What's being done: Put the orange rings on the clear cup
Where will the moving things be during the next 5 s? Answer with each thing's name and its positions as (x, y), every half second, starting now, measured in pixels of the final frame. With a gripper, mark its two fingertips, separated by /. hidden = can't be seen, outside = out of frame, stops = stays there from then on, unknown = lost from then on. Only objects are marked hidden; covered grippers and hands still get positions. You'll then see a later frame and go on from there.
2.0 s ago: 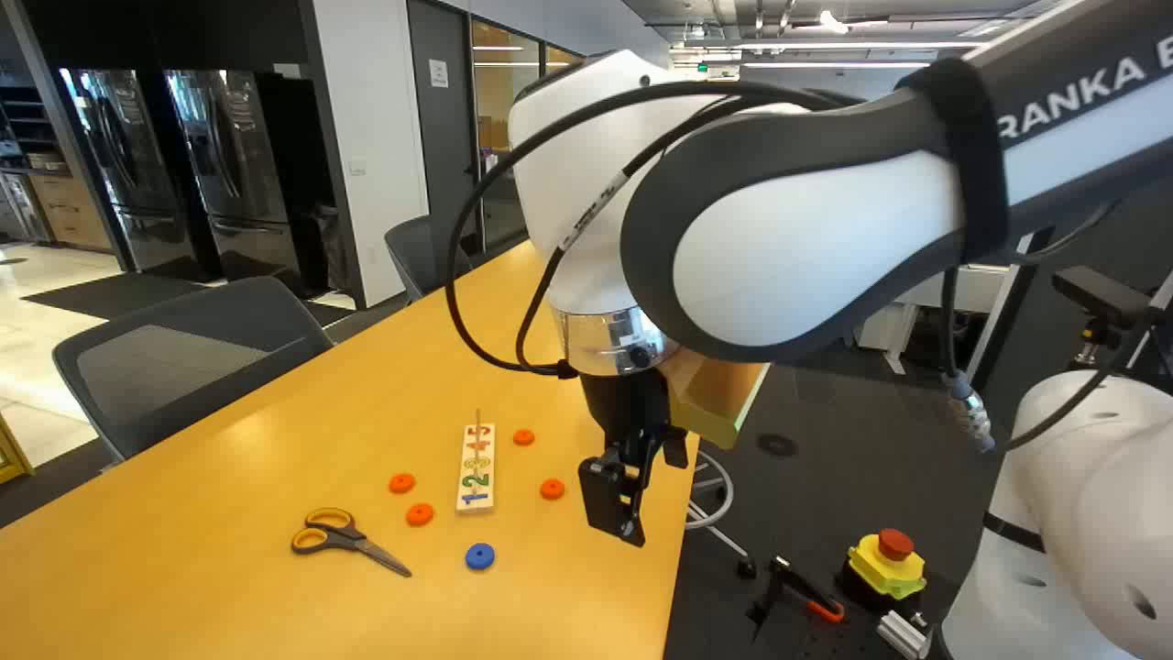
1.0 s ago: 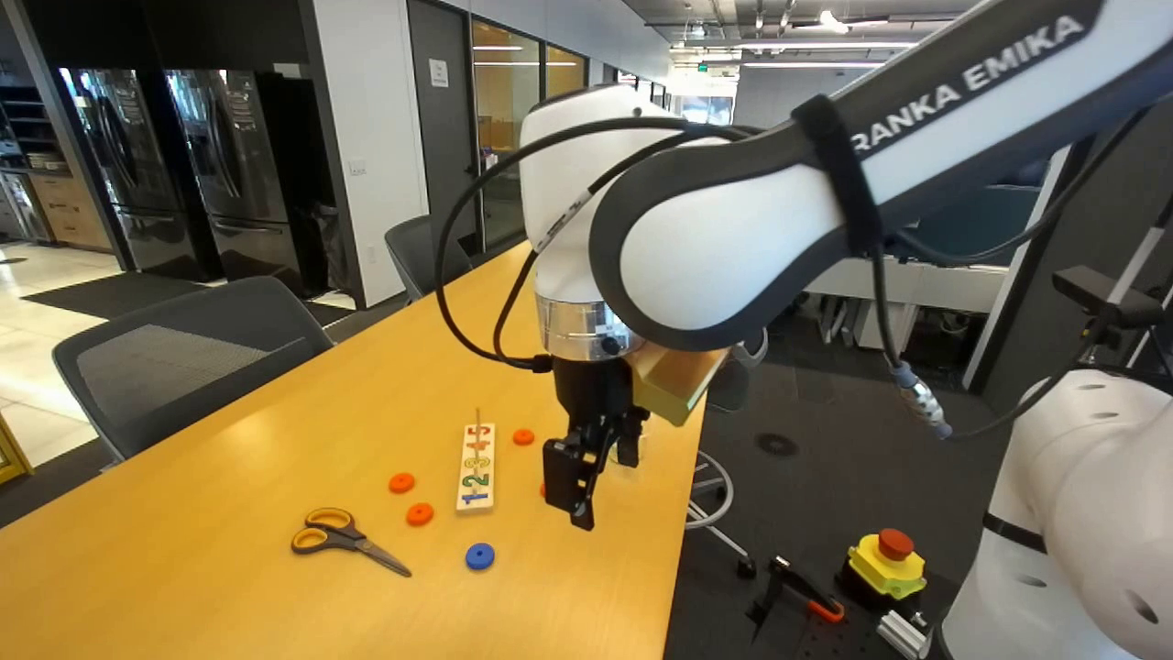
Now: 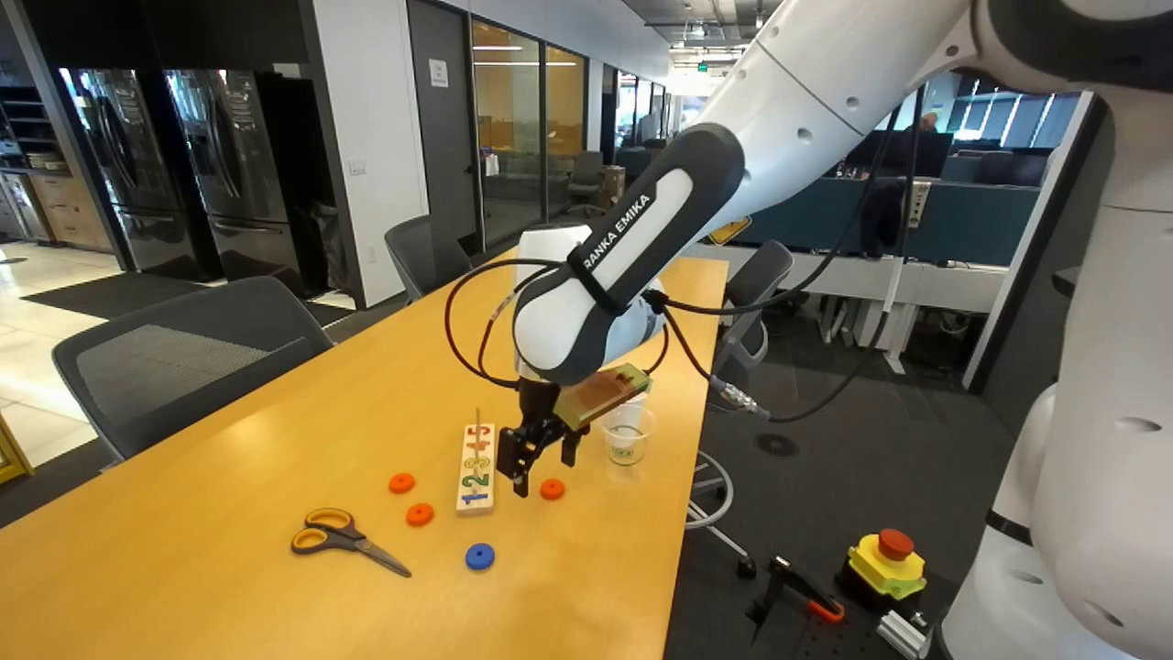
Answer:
orange ring: (552, 488) (552, 488) (552, 488) (552, 488) (553, 488) (555, 489) (558, 489) (563, 464) (571, 411) (613, 391) (624, 413)
gripper: (567, 465)/(523, 493) (574, 467)/(529, 490) (577, 477)/(530, 497) (571, 484)/(524, 502) (567, 482)/(520, 499) (567, 480)/(522, 495) (563, 484)/(541, 492) (569, 478)/(547, 487) (577, 412)/(553, 418) (626, 388)/(602, 392) (638, 415)/(613, 417)

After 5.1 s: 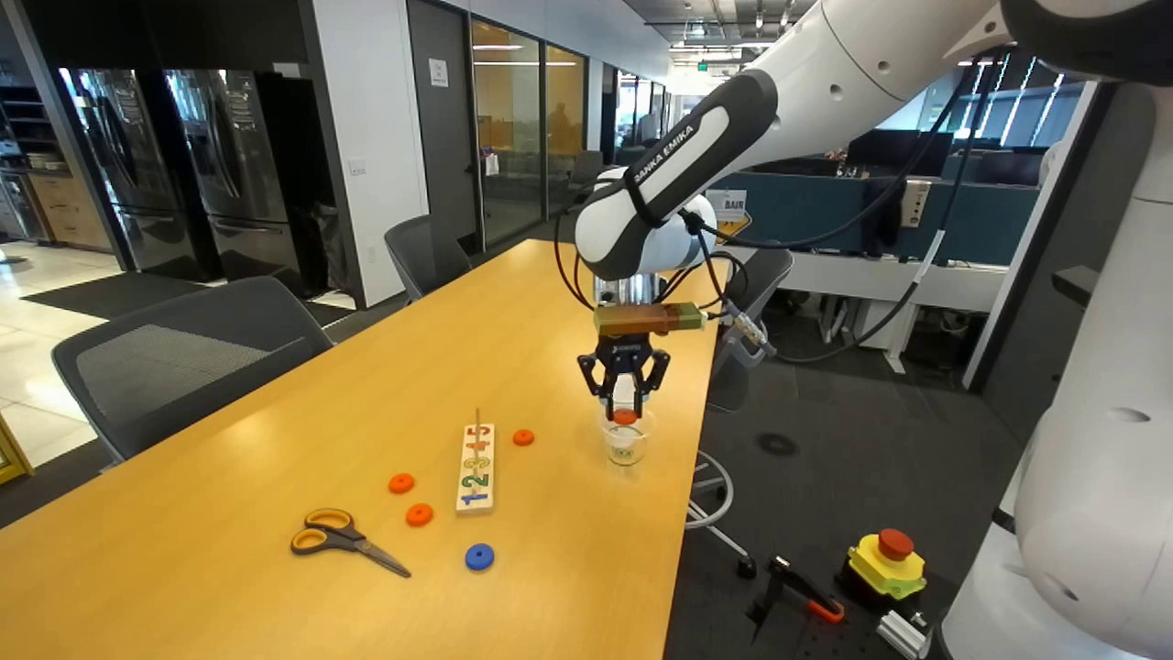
orange ring: (625, 416) (616, 420) (623, 422) (618, 471) stops
gripper: (637, 416)/(613, 419) (629, 421)/(605, 422) (637, 419)/(610, 420) (646, 403)/(594, 404) (610, 376)/(557, 379) (581, 407)/(534, 418) (563, 417)/(520, 431) (555, 421)/(514, 435) (553, 424)/(513, 439) (550, 427)/(512, 441) (547, 432)/(529, 439)

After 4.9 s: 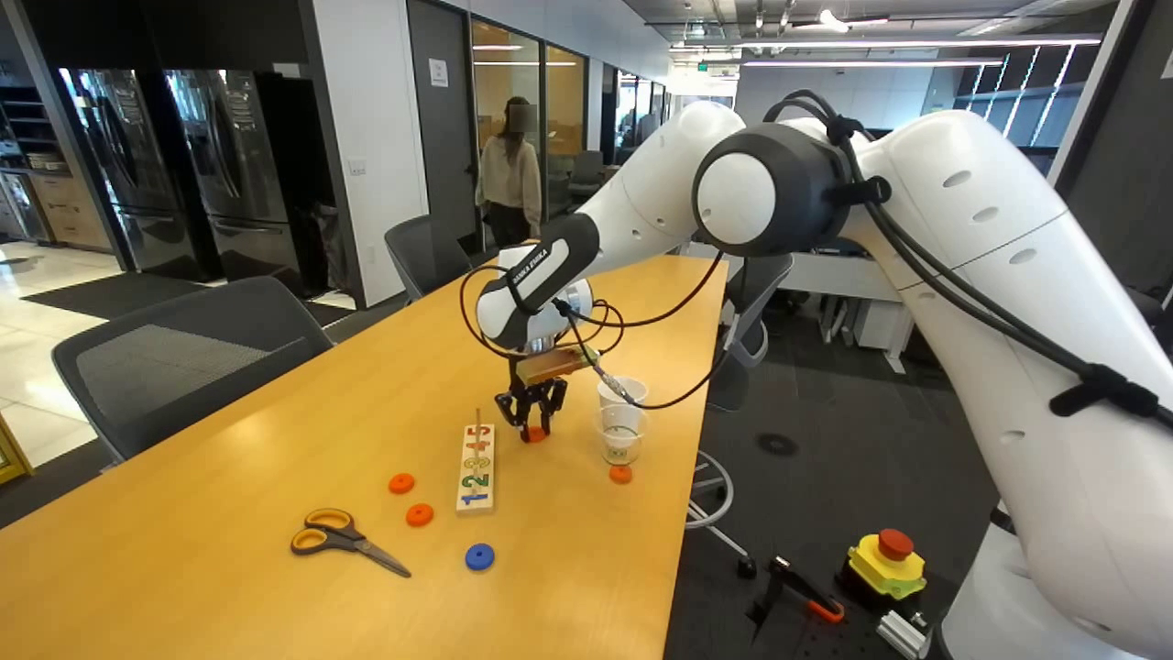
orange ring: (533, 434) (540, 419) (563, 384) (587, 369) (609, 397) (624, 433) (624, 463) stops
gripper: (546, 432)/(527, 439) (553, 422)/(534, 428) (567, 368)/(547, 372) (605, 367)/(583, 371) (629, 403)/(607, 409) (637, 415)/(613, 421) (639, 402)/(588, 412) (594, 423)/(539, 438) (537, 468)/(480, 493) (492, 477)/(437, 504) (453, 487)/(398, 517)

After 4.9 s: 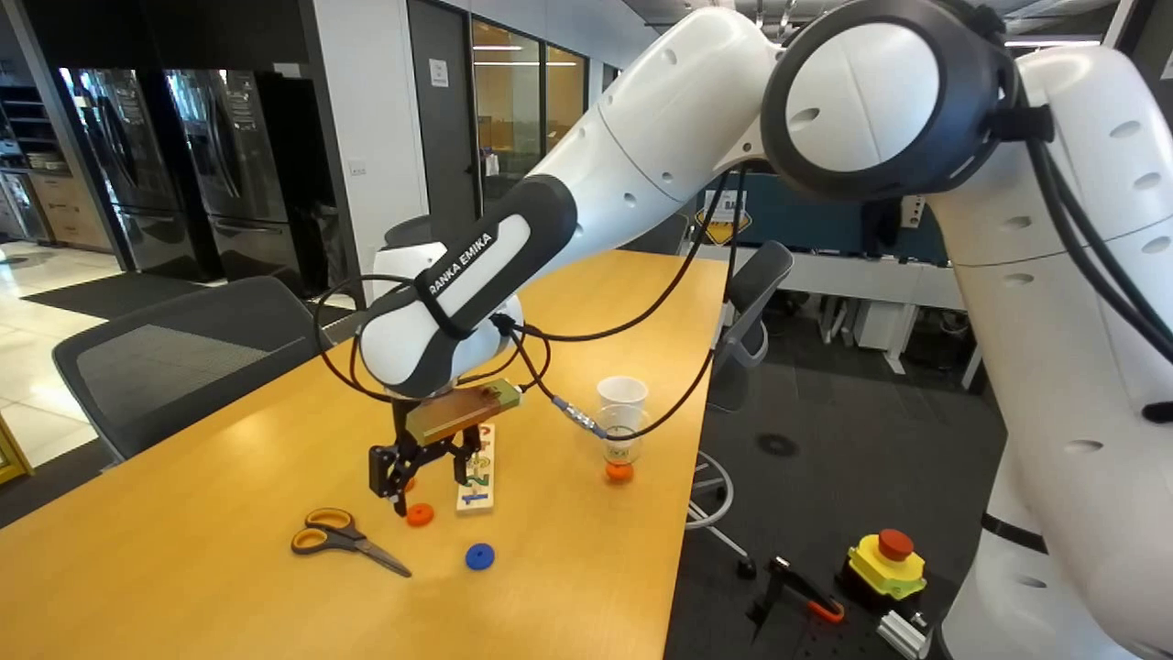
orange ring: (420, 513) (420, 513) (420, 513) (420, 513) (420, 513) (420, 513) (426, 510) (442, 471) (498, 413) (569, 386) (599, 399)
gripper: (460, 482)/(405, 511) (445, 497)/(392, 527) (443, 495)/(391, 523) (447, 490)/(397, 520) (446, 492)/(396, 521) (443, 497)/(395, 526) (438, 503)/(415, 517) (451, 476)/(428, 489) (506, 406)/(482, 415) (590, 379)/(567, 385) (623, 396)/(599, 401)

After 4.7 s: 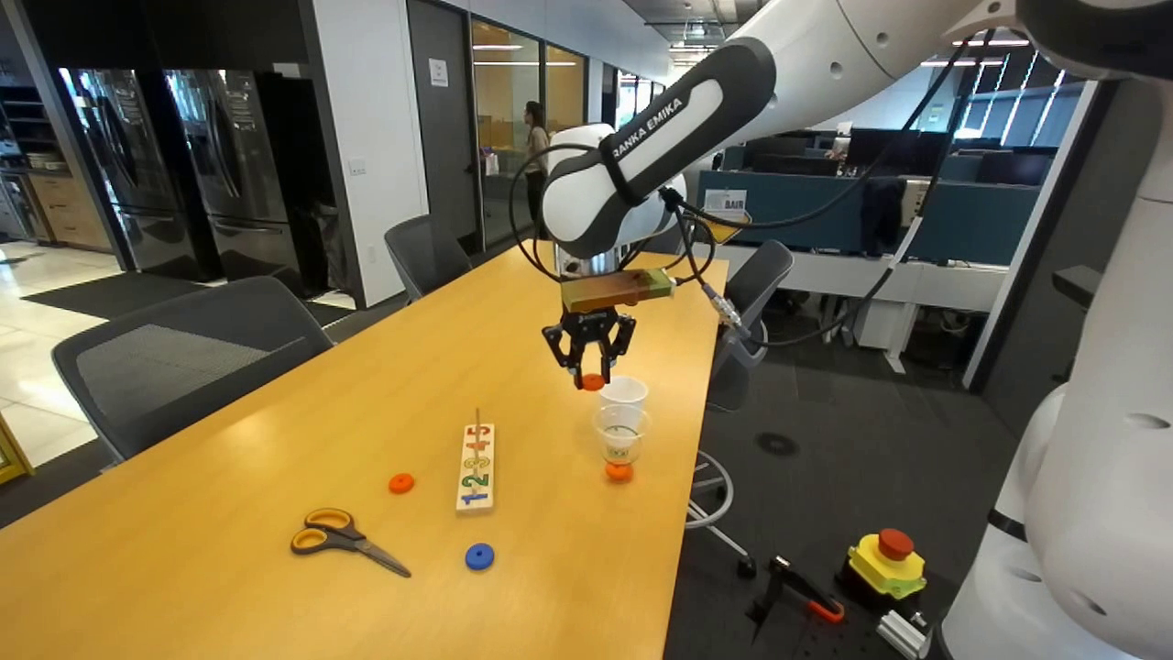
orange ring: (592, 381) (603, 408) (613, 435) (618, 456) (618, 466) stops
gripper: (605, 381)/(581, 387) (628, 402)/(604, 407) (634, 415)/(610, 419) (645, 409)/(597, 418) (598, 402)/(545, 414) (527, 432)/(475, 452) (483, 439)/(436, 461) (451, 444)/(404, 467) (437, 458)/(389, 483) (430, 468)/(382, 494) (427, 469)/(379, 494)

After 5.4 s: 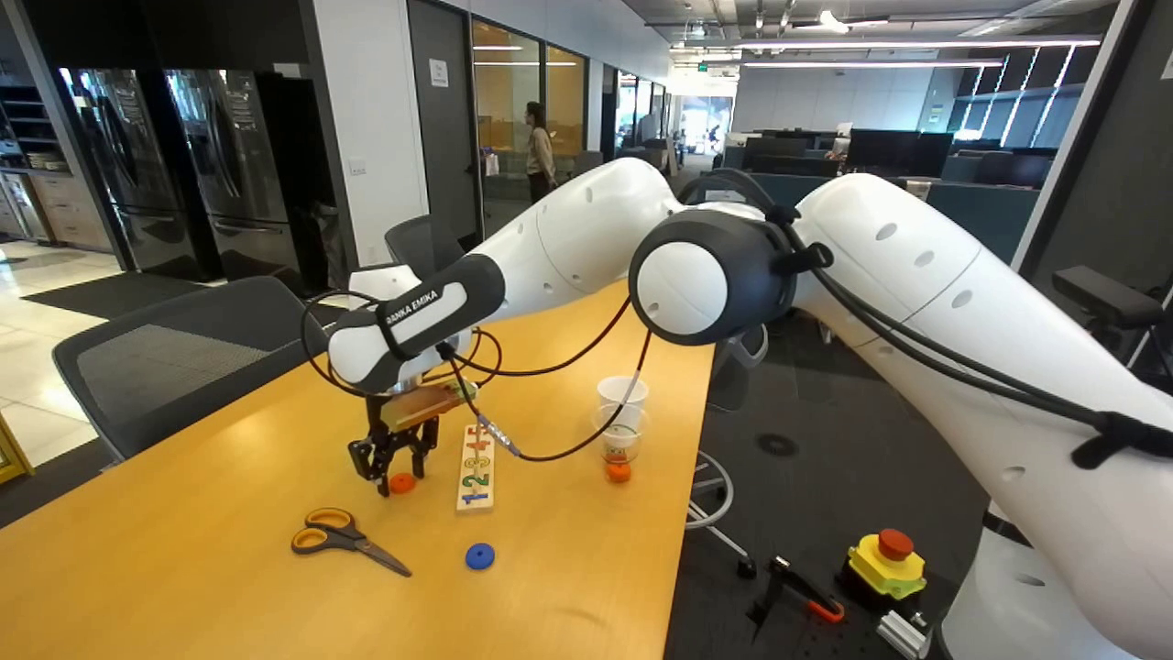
orange ring: (401, 482) (420, 452) (438, 423) (487, 386) (565, 378) (611, 397) (615, 403) (615, 408) (616, 420) (616, 457) (618, 458)
gripper: (420, 475)/(386, 493) (420, 472)/(399, 482) (440, 432)/(418, 440) (499, 383)/(478, 390) (577, 376)/(555, 382) (626, 396)/(604, 402) (641, 411)/(618, 417) (635, 415)/(612, 419) (629, 412)/(606, 416) (642, 406)/(593, 413) (609, 426)/(556, 441)

